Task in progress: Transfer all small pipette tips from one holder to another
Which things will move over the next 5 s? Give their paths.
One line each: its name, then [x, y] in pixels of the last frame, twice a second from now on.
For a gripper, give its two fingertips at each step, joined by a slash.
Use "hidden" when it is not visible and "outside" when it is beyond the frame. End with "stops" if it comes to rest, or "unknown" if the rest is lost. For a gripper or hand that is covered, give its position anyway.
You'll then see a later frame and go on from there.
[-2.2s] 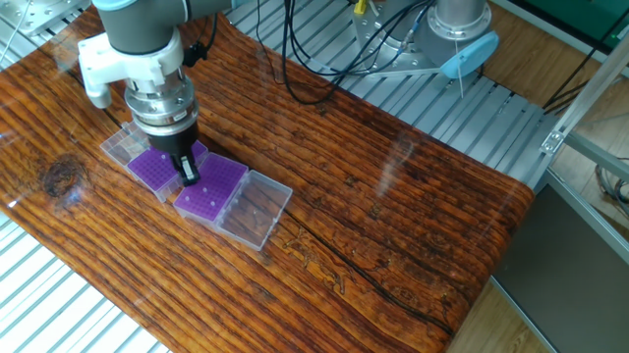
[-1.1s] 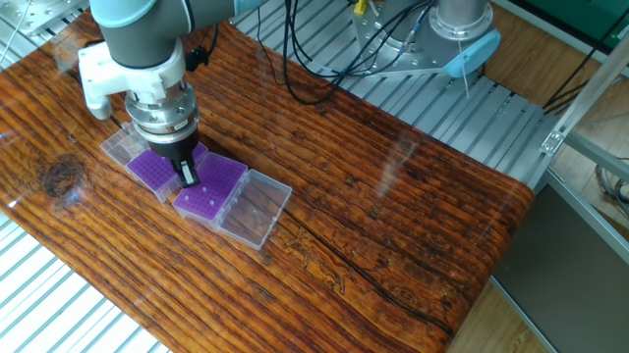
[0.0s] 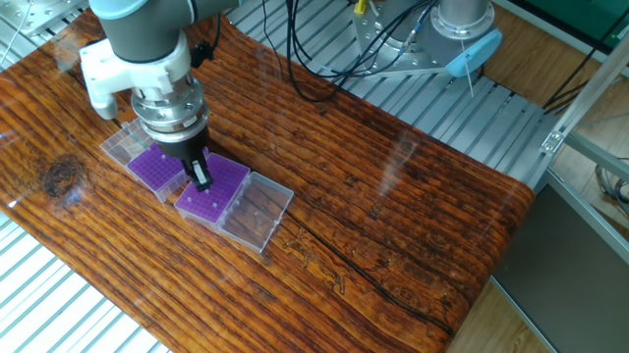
gripper: [203, 188]/[199, 177] [205, 196]/[198, 185] [207, 196]/[200, 185] [210, 194]/[203, 184] [209, 194]/[203, 184] [209, 195]/[203, 186] [208, 196]/[203, 187] [208, 195]/[204, 189] [205, 191]/[204, 190] [203, 188]/[202, 188] [201, 185]/[200, 184]

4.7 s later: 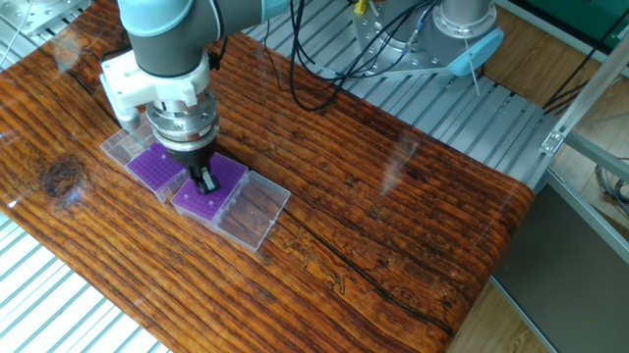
gripper: [202, 188]/[202, 187] [200, 183]/[200, 183] [198, 173]/[198, 172] [193, 167]/[193, 166] [188, 161]/[188, 160] [176, 151]/[176, 150] [164, 150]/[163, 149] [158, 158]/[158, 158] [156, 163]/[156, 162] [154, 166]/[154, 166] [152, 171]/[152, 170]

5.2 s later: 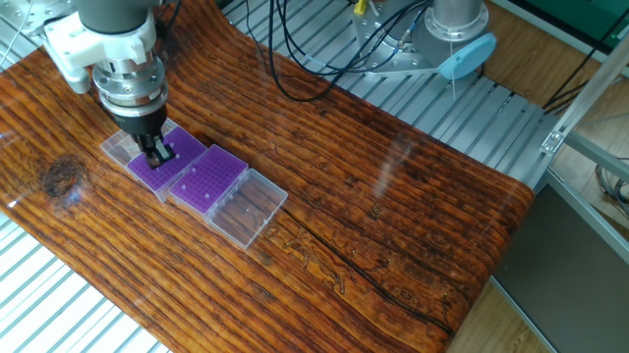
gripper: [152, 170]/[152, 169] [164, 172]/[158, 166] [167, 169]/[160, 162] [169, 168]/[163, 161] [180, 172]/[173, 164] [186, 182]/[179, 174] [182, 190]/[175, 182] [181, 192]/[174, 184] [183, 192]/[176, 184] stops

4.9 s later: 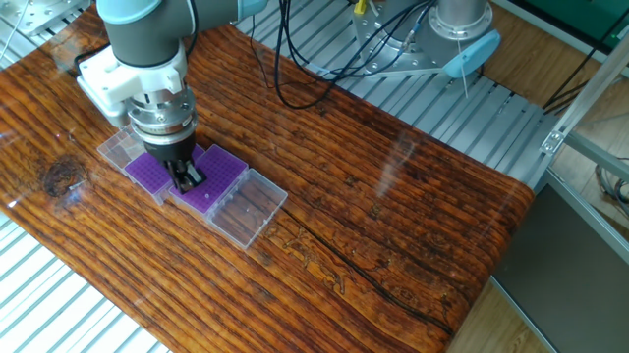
small clear pipette tip: [184, 186] [183, 185] [181, 184] [178, 183] [177, 180] [174, 173] [166, 165] [159, 161] [159, 163] [160, 166] [159, 169]
gripper: [186, 191]/[180, 184] [184, 186]/[182, 183] [179, 185]/[179, 184] [175, 183]/[175, 182] [174, 178]/[173, 177] [171, 167]/[171, 166] [162, 159]/[162, 158] [156, 157]/[156, 156] [155, 159]/[155, 159] [156, 162]/[156, 161] [156, 165]/[156, 165]

